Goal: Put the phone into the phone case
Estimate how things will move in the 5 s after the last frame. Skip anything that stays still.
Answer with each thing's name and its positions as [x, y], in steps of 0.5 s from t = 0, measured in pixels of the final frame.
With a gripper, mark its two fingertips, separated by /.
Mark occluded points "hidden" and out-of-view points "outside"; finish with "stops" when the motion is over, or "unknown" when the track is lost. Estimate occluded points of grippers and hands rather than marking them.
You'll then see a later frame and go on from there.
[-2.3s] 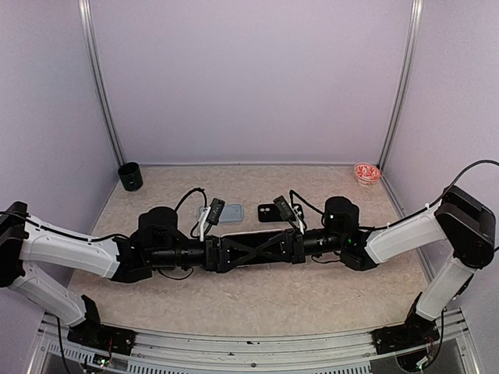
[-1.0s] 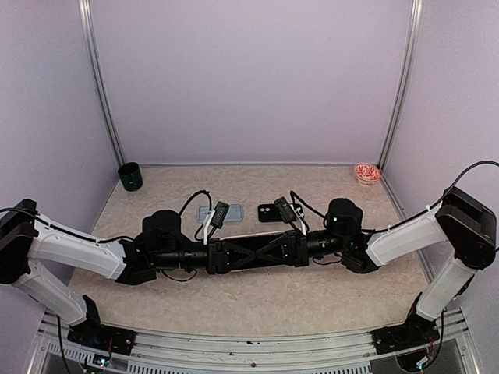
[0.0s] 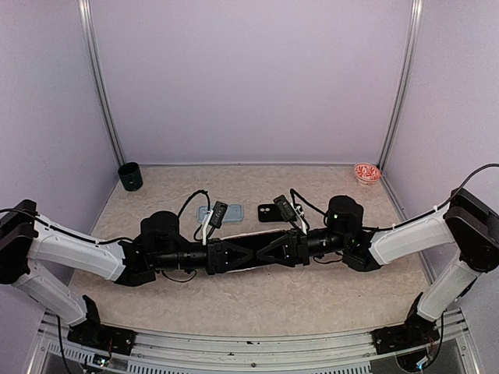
robot's right gripper: [258, 254]/[257, 250] [260, 255]/[260, 250] [268, 247]/[269, 242] [277, 239]/[279, 234] [286, 244]/[288, 237] [292, 259]/[286, 252] [290, 261]/[285, 257] [288, 261]/[287, 260] [285, 258]/[285, 257] stops

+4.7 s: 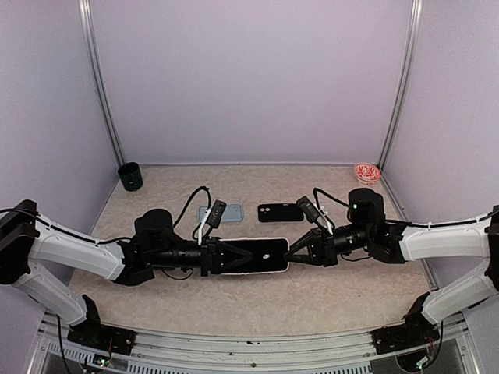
phone in white case: [252, 256] [253, 259] [254, 264] [255, 265] [256, 267] [254, 263] [252, 258] [249, 252] stops
robot's left gripper: [250, 255]/[251, 256] [252, 258]/[252, 259] [252, 264]/[253, 265] [254, 265]/[255, 266] [254, 266]/[255, 267] [255, 266]/[256, 268] [252, 256]/[253, 257] [250, 251]/[251, 252] [247, 248]/[248, 250] [247, 249]/[247, 251] [248, 252]/[248, 254]
robot's right gripper: [285, 256]/[284, 255] [285, 253]/[284, 248] [285, 250]/[284, 244] [281, 258]/[280, 251] [280, 259]/[280, 258] [281, 260]/[281, 256] [283, 260]/[283, 248] [283, 262]/[280, 251] [280, 259]/[279, 256] [279, 259]/[279, 258] [286, 263]/[287, 247]

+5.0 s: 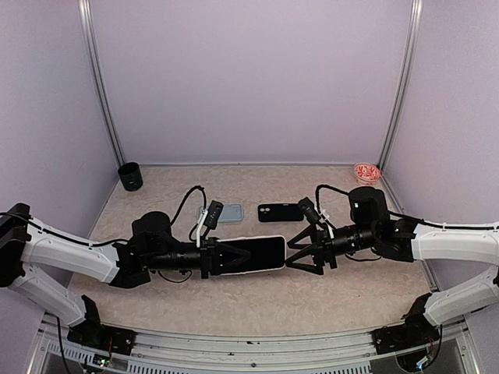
phone in white case: [248, 256] [252, 261] [256, 268] [260, 274] [262, 274] [264, 273] [265, 276] [274, 260] [288, 246] [297, 249] [304, 257]
robot's left gripper: [248, 254]/[249, 255] [256, 258]/[257, 259] [256, 267]/[257, 268] [259, 276]/[260, 276] [262, 273]/[263, 273] [260, 269]/[262, 270] [257, 268]/[260, 268] [232, 247]/[239, 247] [211, 234]/[221, 232] [207, 235]/[218, 232] [207, 235]/[218, 232]
robot's right gripper: [286, 263]/[289, 246] [282, 270]/[290, 244] [276, 282]/[284, 249] [263, 299]/[269, 262] [261, 296]/[270, 259] [261, 288]/[270, 257] [263, 292]/[271, 262] [271, 278]/[285, 251] [281, 258]/[304, 245] [296, 260]/[321, 256] [300, 265]/[325, 264]

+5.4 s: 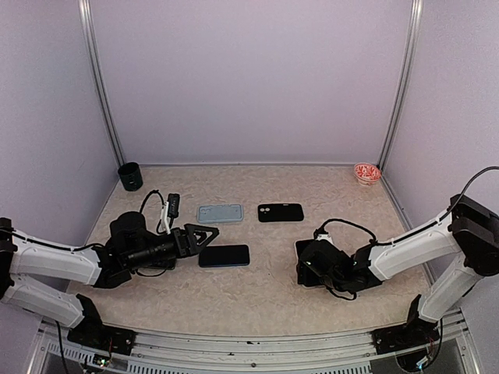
robot's left gripper: [205, 234]/[217, 231] [204, 233]/[215, 229] [203, 236]/[215, 232] [202, 238]/[214, 234] [201, 240]/[213, 235] [201, 240]/[213, 235] [199, 241]/[213, 235] [172, 239]/[192, 229] [178, 252]/[200, 242] [187, 258]/[208, 248] [192, 264]/[214, 253]
robot's right gripper: [299, 267]/[323, 266] [293, 265]/[320, 265] [292, 265]/[320, 265] [292, 266]/[320, 266] [290, 267]/[318, 267] [292, 252]/[325, 250] [275, 248]/[305, 235] [248, 269]/[267, 243] [242, 276]/[248, 244] [236, 265]/[239, 236] [231, 267]/[233, 241]

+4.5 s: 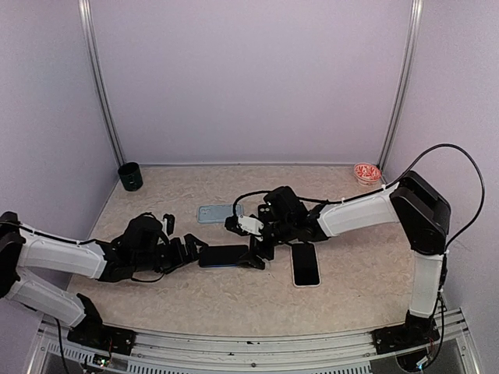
black phone with blue edge: [224, 256] [224, 256] [224, 256] [224, 256] [226, 257] [231, 260] [232, 256] [232, 258] [234, 255] [235, 259] [235, 251]
robot's left gripper: [186, 258]/[208, 247] [192, 264]/[213, 253] [194, 264]/[215, 254] [195, 264]/[216, 254] [195, 264]/[216, 254] [195, 264]/[216, 254] [206, 258]/[221, 248] [217, 261]/[222, 257] [221, 257]/[222, 256] [221, 260]/[222, 260] [220, 253]/[221, 253]
robot's right gripper: [237, 264]/[240, 235] [231, 267]/[233, 240] [230, 271]/[231, 245] [226, 266]/[227, 245] [227, 266]/[228, 247] [233, 268]/[234, 249] [234, 266]/[235, 246] [233, 270]/[235, 248] [235, 268]/[238, 245] [235, 257]/[243, 225] [249, 241]/[260, 216]

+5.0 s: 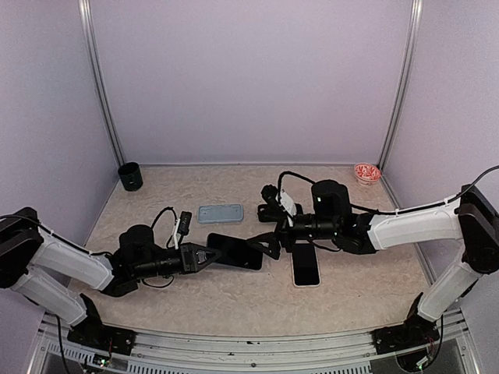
black phone with blue edge: [235, 252] [232, 241] [234, 235] [245, 231] [251, 231] [250, 231] [251, 231] [257, 233] [262, 233] [264, 235] [265, 237]
robot's left gripper: [219, 254]/[220, 254] [213, 242]/[213, 242] [214, 240]/[214, 240] [230, 235]/[230, 236] [233, 233]/[233, 233] [231, 233]/[231, 233] [225, 226]/[225, 227] [204, 217]/[212, 214] [194, 208]/[211, 200] [188, 214]/[208, 208] [190, 217]/[203, 215]
robot's right gripper: [248, 241]/[259, 215] [260, 242]/[265, 225] [262, 233]/[258, 222] [258, 237]/[255, 228] [257, 235]/[256, 228] [256, 231]/[256, 230] [256, 231]/[256, 231] [262, 232]/[262, 231] [267, 230]/[268, 230] [270, 233]/[270, 233] [270, 235]/[270, 234]

